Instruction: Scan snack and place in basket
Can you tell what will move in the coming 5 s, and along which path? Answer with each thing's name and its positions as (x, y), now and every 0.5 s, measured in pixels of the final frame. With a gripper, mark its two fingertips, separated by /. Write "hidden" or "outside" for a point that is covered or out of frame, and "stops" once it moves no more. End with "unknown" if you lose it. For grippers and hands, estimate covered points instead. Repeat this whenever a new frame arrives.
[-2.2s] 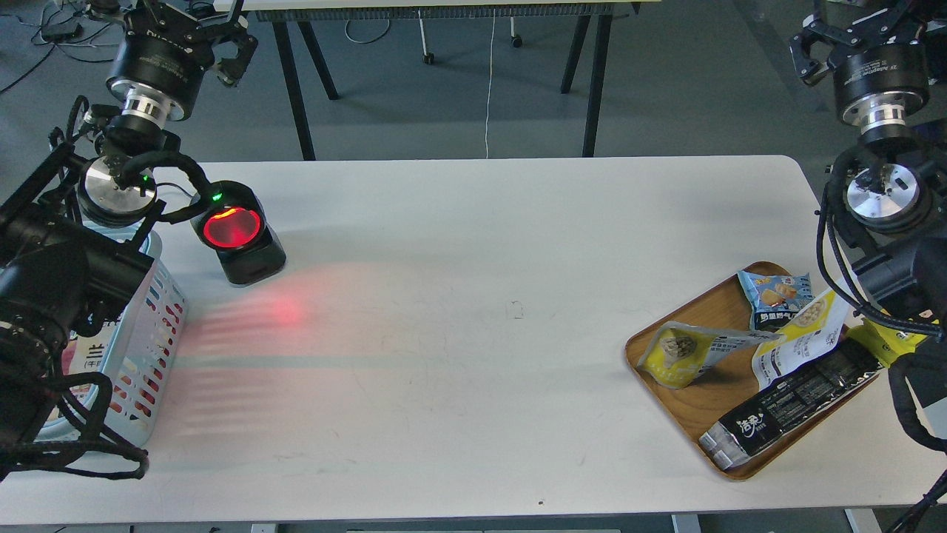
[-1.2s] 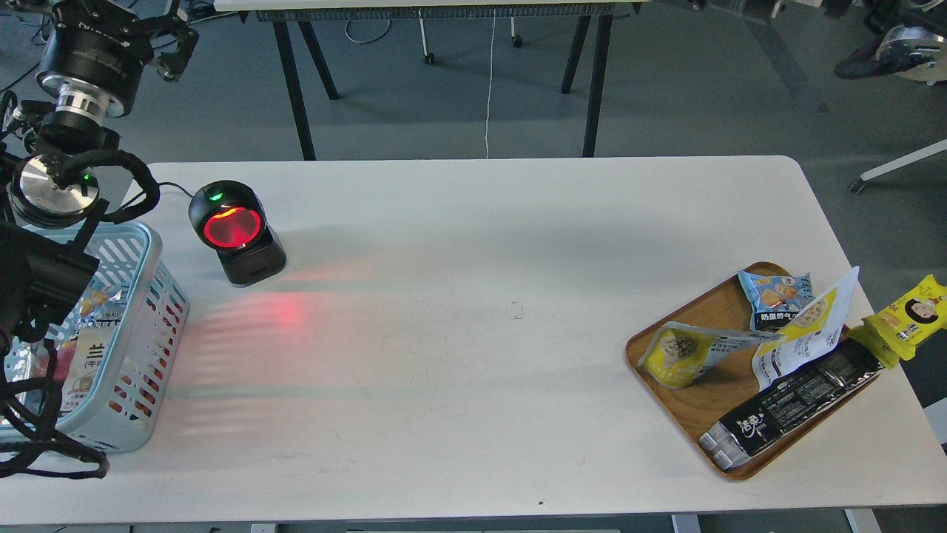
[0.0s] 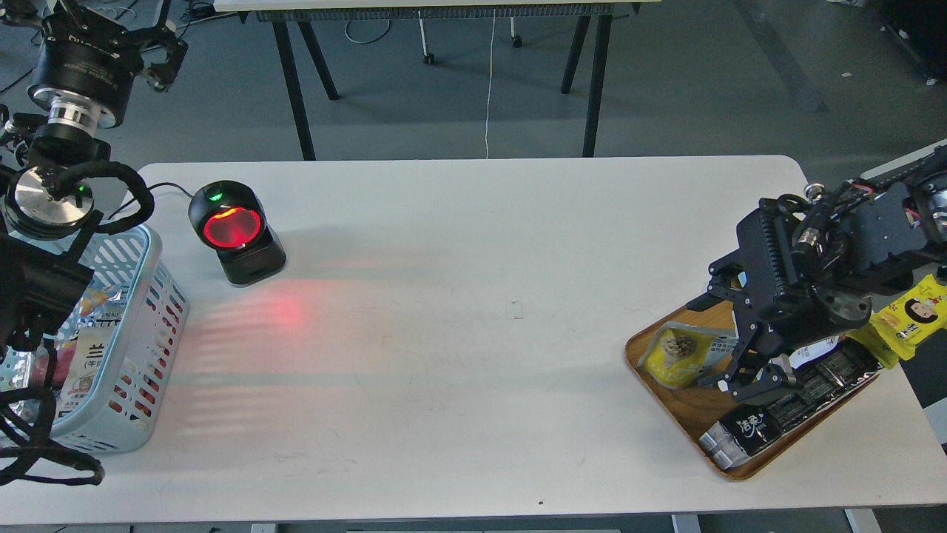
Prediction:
yellow and white snack pouch: (695, 352) (691, 351) (685, 349) (656, 282) (540, 246) (459, 277) (432, 299) (427, 317) (433, 331) stops
robot's left gripper: outside/(174, 6) outside/(181, 10) outside/(184, 12) outside/(179, 12) outside/(187, 16) outside/(200, 26) stops
robot's right gripper: (698, 372)/(691, 315) (704, 343)/(702, 317) (697, 328)/(697, 328) (673, 254)/(673, 254) (555, 220)/(555, 220) (467, 243)/(467, 243) (440, 281)/(440, 281) (438, 294)/(438, 292) (435, 305)/(436, 281) (442, 261)/(453, 208) outside

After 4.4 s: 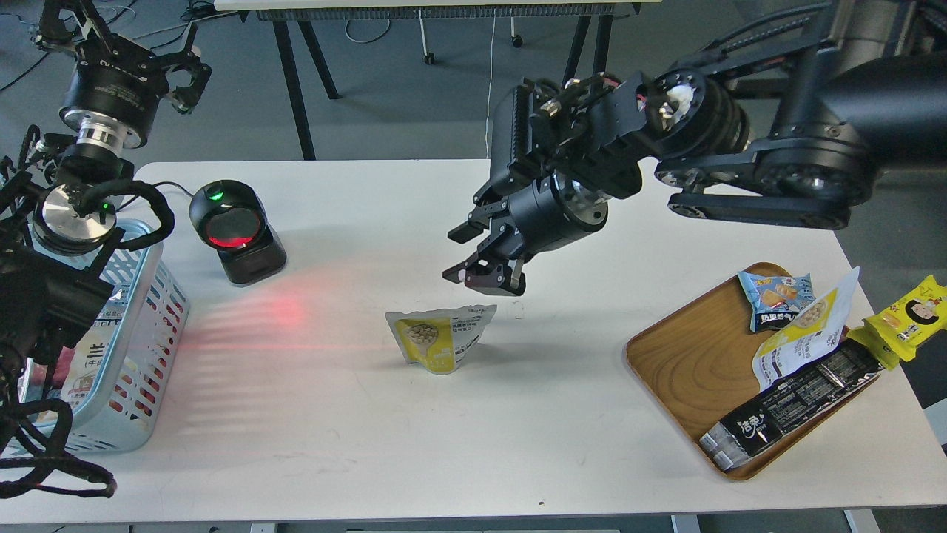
yellow and white snack pouch: (440, 335) (440, 335) (440, 335) (440, 335) (440, 335) (440, 335) (445, 336) (452, 339) (398, 273) (325, 249) (311, 253)
robot's left gripper: outside/(201, 33) outside/(205, 36) outside outside (534, 246)/(498, 184) (480, 322)/(460, 273) (450, 323)/(445, 311) (448, 309)/(448, 309) (407, 253)/(407, 253) (303, 215)/(303, 215) (307, 223)/(307, 223)
robot's right gripper: (450, 281)/(455, 239) (455, 56)/(503, 31) outside outside outside/(730, 35) outside/(725, 32) outside/(726, 28) outside/(728, 25) outside/(736, 21) stops

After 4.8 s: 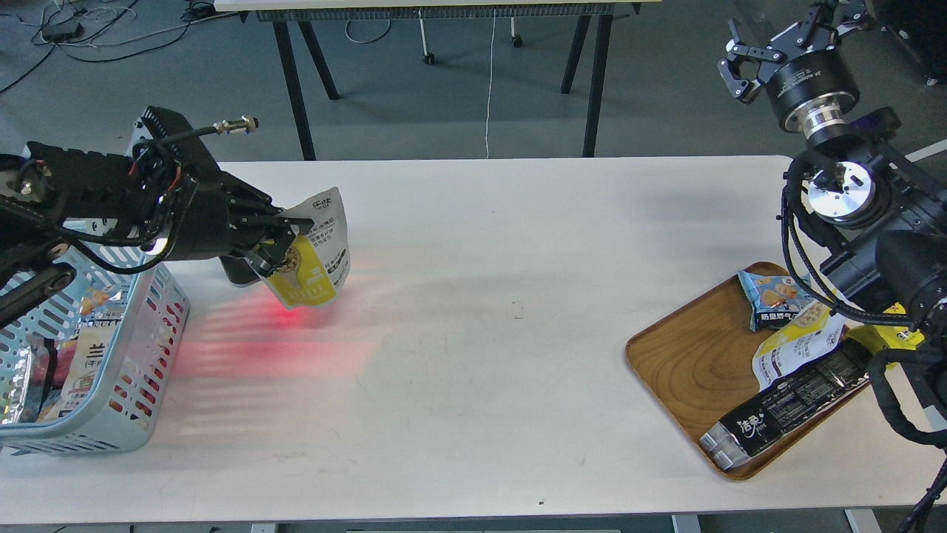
yellow and white snack pouch: (308, 250) (318, 261) (326, 270) (325, 273) (312, 272) (301, 261) (286, 249) (281, 245) (294, 250) (302, 250) (310, 250)
robot's left gripper: (301, 221)/(301, 221) (312, 231)/(312, 231) (317, 240)/(317, 240) (319, 242)/(319, 242) (301, 240)/(301, 240) (285, 232)/(285, 232) (279, 215)/(279, 215) (271, 214)/(271, 214) (288, 222)/(288, 222) (298, 217)/(298, 217) (297, 213)/(297, 213)
robot's right gripper: outside/(734, 15) outside/(738, 16) outside/(741, 11) outside/(741, 3) outside outside/(741, 1) outside/(742, 0) outside outside outside outside

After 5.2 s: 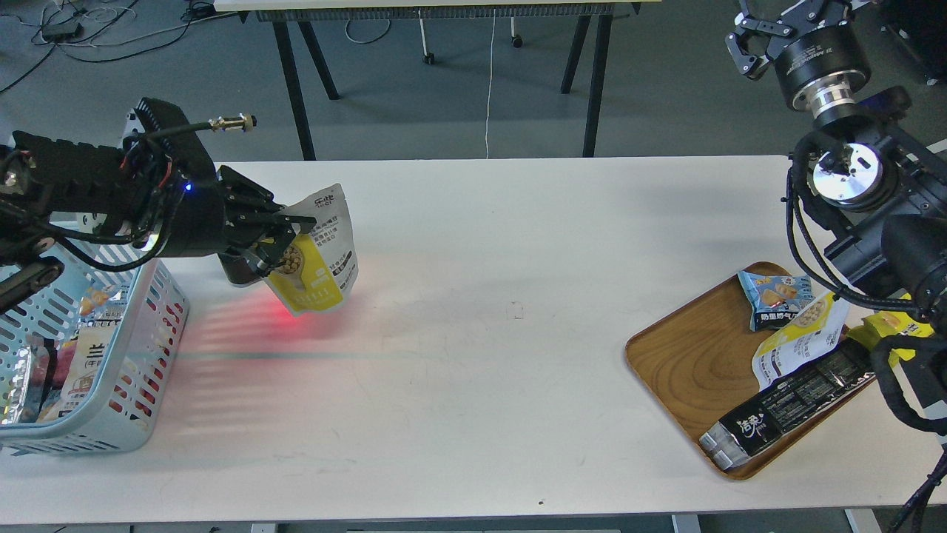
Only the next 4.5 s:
yellow and white snack pouch: (312, 250) (311, 248) (313, 248) (257, 228) (104, 180) (16, 240) (28, 346) (28, 348) (28, 348) hidden
robot's left gripper: (303, 218)/(303, 218) (312, 221)/(312, 221) (300, 215)/(300, 215) (277, 189)/(277, 189) (85, 112)/(85, 112) outside (19, 237)/outside (123, 37)/(114, 83) outside outside/(256, 15)
robot's right gripper: outside outside outside outside outside outside outside outside outside outside/(747, 8)

